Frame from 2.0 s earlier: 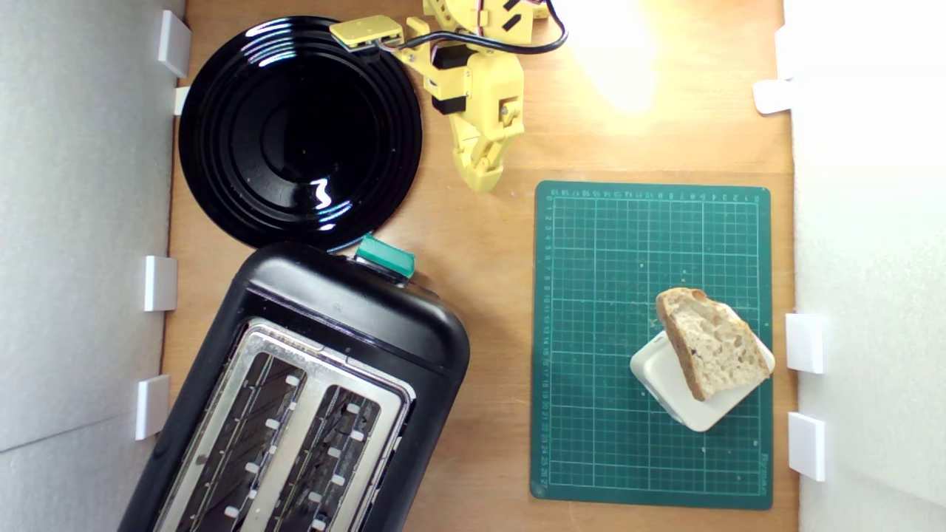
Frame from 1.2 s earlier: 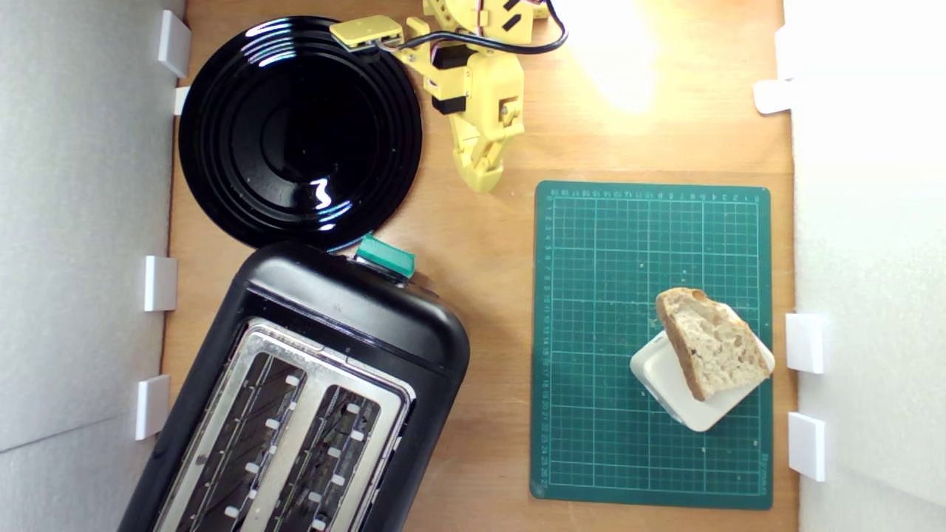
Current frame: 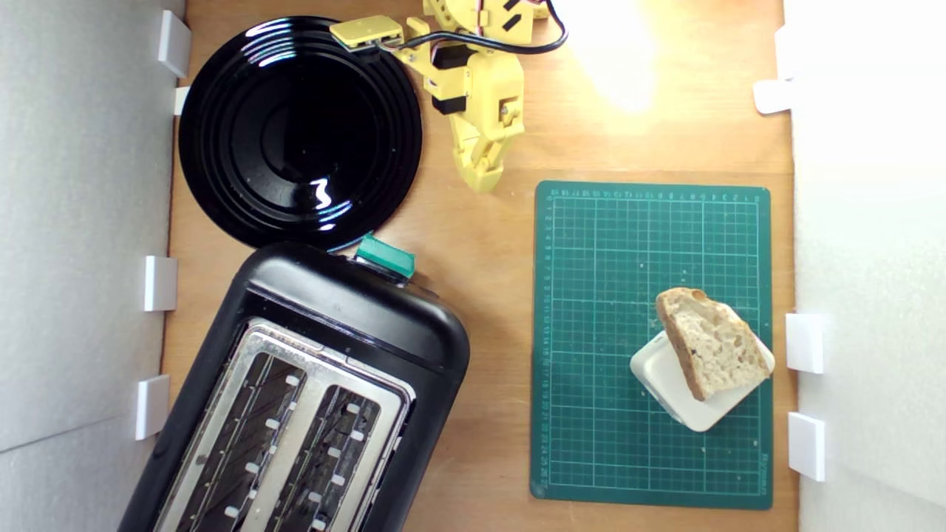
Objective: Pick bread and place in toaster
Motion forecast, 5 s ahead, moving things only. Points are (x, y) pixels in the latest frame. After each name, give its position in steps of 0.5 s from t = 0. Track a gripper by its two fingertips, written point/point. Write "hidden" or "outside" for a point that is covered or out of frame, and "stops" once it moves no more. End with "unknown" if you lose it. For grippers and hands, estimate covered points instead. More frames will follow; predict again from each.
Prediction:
robot's right gripper: (473, 188)/(471, 186) (473, 188)/(471, 185) (473, 188)/(471, 185) (472, 188)/(470, 185) (472, 186)/(470, 183) (484, 226)/(483, 224) (543, 242)/(541, 240) (589, 226)/(587, 226) (609, 232)/(607, 232) (622, 248)/(614, 248) (624, 247)/(616, 247)

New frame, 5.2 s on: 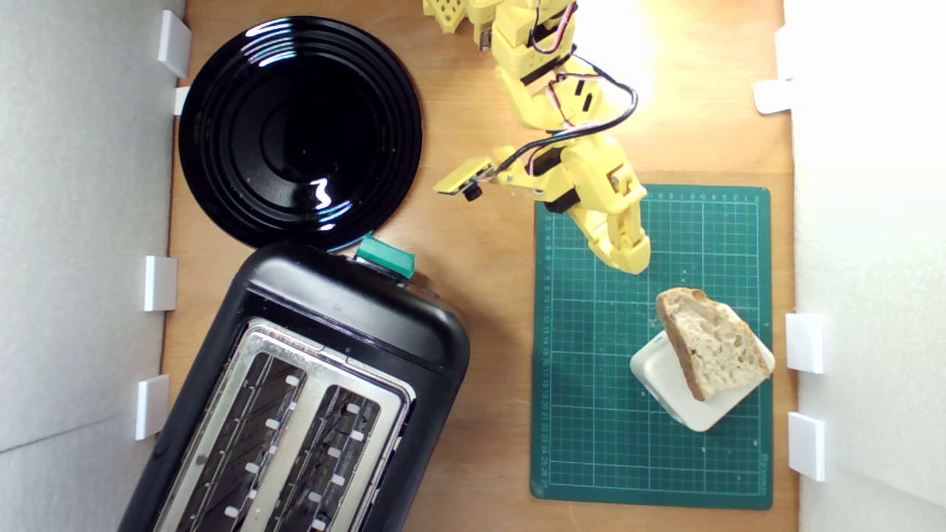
robot's right gripper: (627, 246)/(619, 245) (639, 254)/(615, 248) (656, 257)/(627, 255) (660, 260)/(631, 260) (665, 273)/(638, 274) (668, 279)/(641, 279) (687, 284)/(659, 286) (692, 294)/(665, 298) (692, 300)/(665, 303) (699, 308)/(672, 313) (695, 308)/(669, 311)

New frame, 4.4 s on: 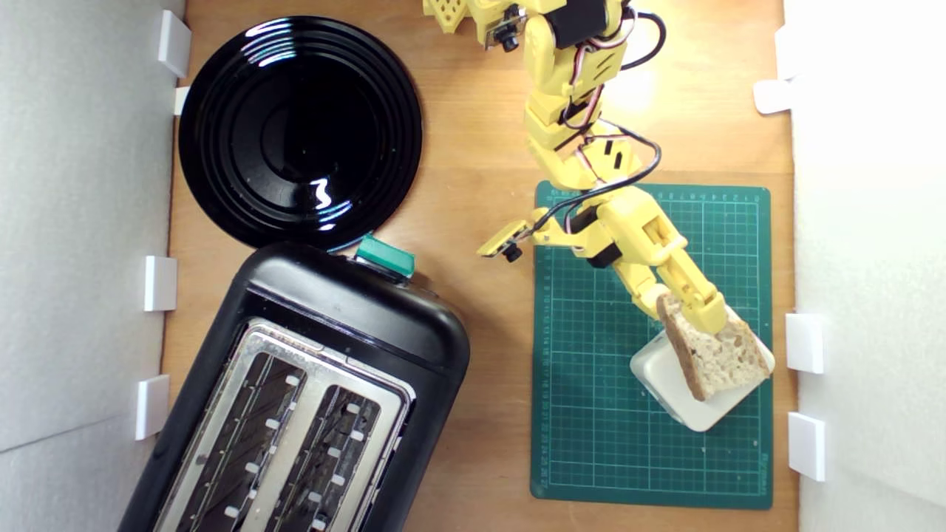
slice of bread: (712, 344) (711, 347) (710, 350) (709, 352) (714, 362) (724, 371) (742, 352) (774, 324) (735, 341) (595, 307) (478, 274)
robot's right gripper: (698, 307)/(671, 311) (695, 308)/(669, 311) (683, 301)/(669, 304) (679, 299)/(668, 301) (699, 313)/(686, 317) (714, 366)/(689, 360) (719, 332)/(687, 330) (760, 305)/(721, 314) (718, 312)/(672, 310) (560, 283)/(513, 265) (487, 252)/(440, 233)

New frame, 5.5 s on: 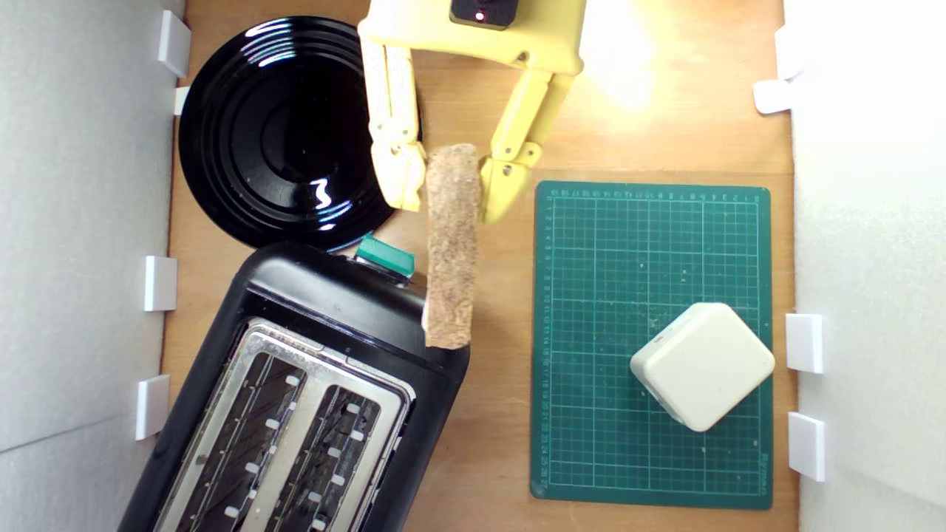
slice of bread: (451, 245) (343, 236) (304, 255) (286, 267) (280, 270) (274, 273) (266, 277) (284, 263) (290, 278) (279, 310) (280, 324)
robot's right gripper: (457, 217)/(408, 197) (362, 212)/(323, 181) (326, 230)/(290, 195) (310, 246)/(276, 209) (311, 248)/(277, 211) (305, 265)/(272, 228) (298, 250)/(264, 211) (316, 228)/(283, 191) (317, 254)/(283, 217) (301, 282)/(268, 245) (321, 297)/(284, 264)

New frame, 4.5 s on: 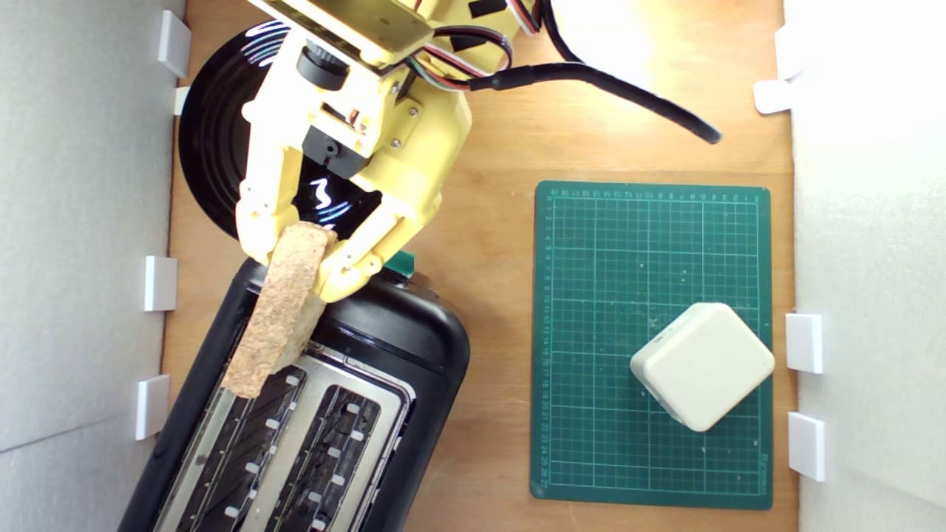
slice of bread: (279, 310) (280, 324) (281, 337) (272, 357) (251, 379) (263, 401) (256, 411) (245, 424) (242, 437) (243, 427) (262, 423)
robot's right gripper: (301, 282)/(268, 245) (321, 297)/(284, 264) (311, 321)/(273, 290) (292, 339)/(256, 307) (273, 363)/(238, 332) (298, 392)/(263, 364) (281, 410)/(246, 383) (274, 418)/(240, 392) (285, 422)/(253, 398) (290, 432)/(244, 399) (304, 442)/(248, 404)

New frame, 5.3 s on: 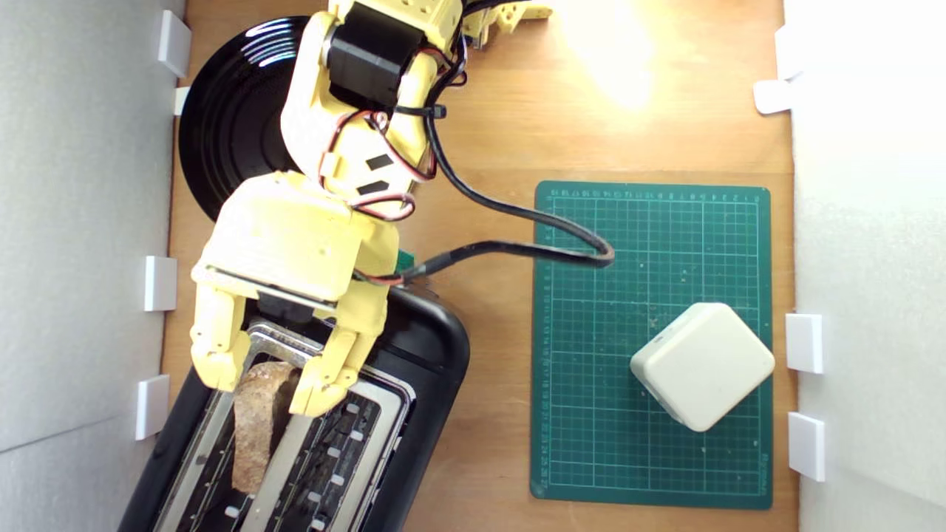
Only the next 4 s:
robot's right gripper: (293, 442)/(232, 400) (320, 389)/(245, 336) (473, 385)/(397, 343) (599, 317)/(528, 288) (571, 248)/(531, 229) (544, 191)/(529, 185) (512, 168)/(510, 167) (491, 170)/(490, 169) (490, 168)/(488, 167)

